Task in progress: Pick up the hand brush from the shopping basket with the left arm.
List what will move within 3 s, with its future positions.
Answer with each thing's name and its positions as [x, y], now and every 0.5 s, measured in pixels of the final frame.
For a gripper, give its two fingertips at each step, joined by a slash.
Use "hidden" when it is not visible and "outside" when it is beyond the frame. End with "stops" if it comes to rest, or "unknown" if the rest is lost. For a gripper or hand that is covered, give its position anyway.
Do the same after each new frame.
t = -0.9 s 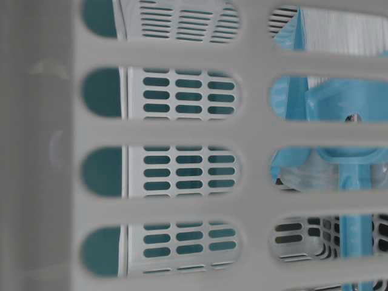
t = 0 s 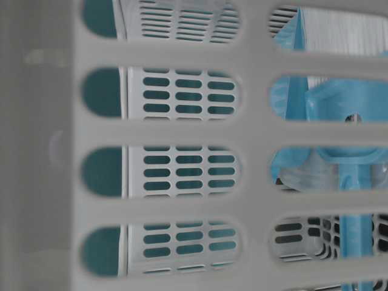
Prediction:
blue hand brush with white bristles: [353, 129] [353, 129] [353, 129] [353, 129] [349, 127] [332, 123] [314, 118]
black robot gripper: outside outside [243, 255]/[230, 235] [349, 244]/[306, 226] outside outside [387, 244]/[379, 233]

